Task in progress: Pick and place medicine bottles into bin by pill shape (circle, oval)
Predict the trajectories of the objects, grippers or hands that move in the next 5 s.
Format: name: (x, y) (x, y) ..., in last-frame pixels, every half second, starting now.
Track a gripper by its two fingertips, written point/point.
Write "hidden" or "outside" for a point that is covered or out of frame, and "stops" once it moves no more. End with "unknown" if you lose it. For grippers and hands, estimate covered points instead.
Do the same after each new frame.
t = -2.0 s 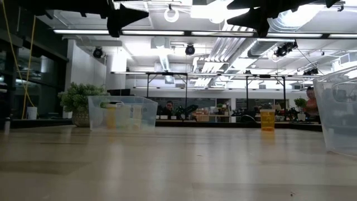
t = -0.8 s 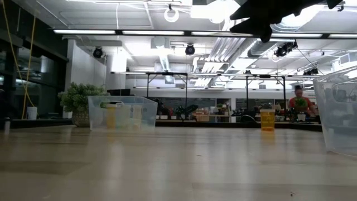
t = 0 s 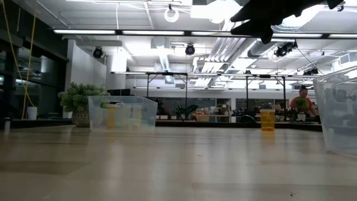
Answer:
clear bottle with red pills: hidden hidden hidden hidden hidden (169, 10) (176, 14) (158, 36) (139, 79) (128, 109) (124, 117)
robot's left gripper: outside outside outside outside (108, 14)/(107, 9) (164, 11)/(166, 4) (169, 16)/(172, 8) (158, 28)/(160, 23) (132, 74)/(133, 73) (129, 102)/(130, 102) (130, 106)/(131, 107)
robot's right gripper: (230, 22)/(231, 33) (230, 23)/(231, 34) (230, 26)/(231, 36) (230, 25)/(231, 36) (231, 23)/(231, 34) (229, 9)/(228, 22) (227, 1)/(226, 15) (228, 2)/(226, 16) (227, 7)/(226, 19) stops

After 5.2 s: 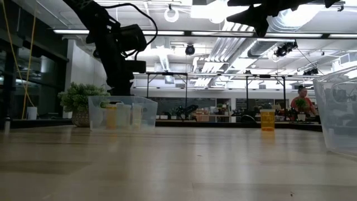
robot's left gripper: (130, 106)/(131, 107) (134, 98)/(136, 100) (156, 29)/(161, 22) (145, 0)/outside (144, 4)/outside stops
robot's right gripper: (227, 6)/(226, 20) (227, 6)/(226, 20) (227, 6)/(226, 19) (227, 6)/(226, 19) (227, 7)/(226, 19) (224, 12)/(227, 25) (237, 60)/(246, 65) (258, 94)/(276, 94) (258, 110)/(277, 109) (258, 116)/(277, 115) (260, 116)/(274, 116)

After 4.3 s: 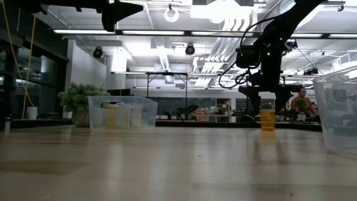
orange pill bottle: (268, 120) (267, 118) (266, 117) (247, 77) (226, 27) (214, 3) (206, 11) (180, 30) (149, 54) (202, 27) (217, 10)
robot's left gripper: (143, 6)/outside (143, 6)/outside (143, 6)/outside outside outside outside outside outside outside outside outside
robot's right gripper: (257, 115)/(276, 114) (260, 116)/(275, 115) (260, 116)/(273, 116) (244, 82)/(254, 86) outside/(227, 8) outside/(222, 1) outside/(219, 13) (179, 7)/(183, 18) (144, 45)/(150, 53) (199, 20)/(201, 29) outside

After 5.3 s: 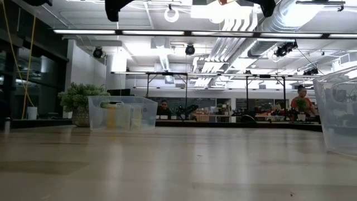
robot's left gripper: outside outside outside outside outside outside outside (147, 10)/outside (144, 20)/(147, 5) (131, 67)/(137, 62) (133, 92)/(131, 91)
robot's right gripper: outside outside outside outside outside outside outside/(250, 16) outside/(214, 8) outside/(215, 9) outside/(215, 16) outside/(215, 17)

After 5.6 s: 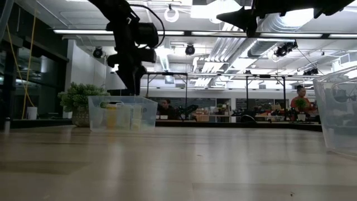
clear bottle with red pills: (124, 117) (124, 117) (124, 117) (124, 117) (124, 117) (124, 117) (124, 117) (124, 117) (125, 117) (126, 115) (134, 91)
robot's left gripper: (138, 93)/(134, 92) (133, 99)/(130, 99) (133, 99)/(131, 99) (133, 101)/(131, 100) (133, 102)/(131, 102) (129, 105)/(127, 106) (130, 105)/(128, 106) (130, 109)/(128, 109) (132, 111)/(129, 112) (132, 109)/(130, 110) (133, 94)/(132, 95)
robot's right gripper: outside/(215, 17) outside/(215, 18) (215, 2)/(216, 21) stops

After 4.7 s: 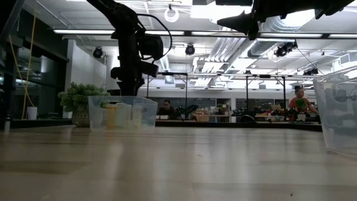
clear bottle with red pills: (128, 111) (138, 78) (152, 55) (166, 45) (173, 40) stops
robot's left gripper: (132, 105)/(131, 106) (137, 79)/(137, 79) (150, 46)/(150, 45) (169, 40)/(168, 36) (173, 36)/(172, 32) stops
robot's right gripper: (215, 5)/(216, 23) (215, 5)/(216, 23) (208, 14)/(211, 29) (180, 31)/(183, 44) (168, 33)/(172, 47) (169, 38)/(173, 48) (169, 39)/(172, 46) stops

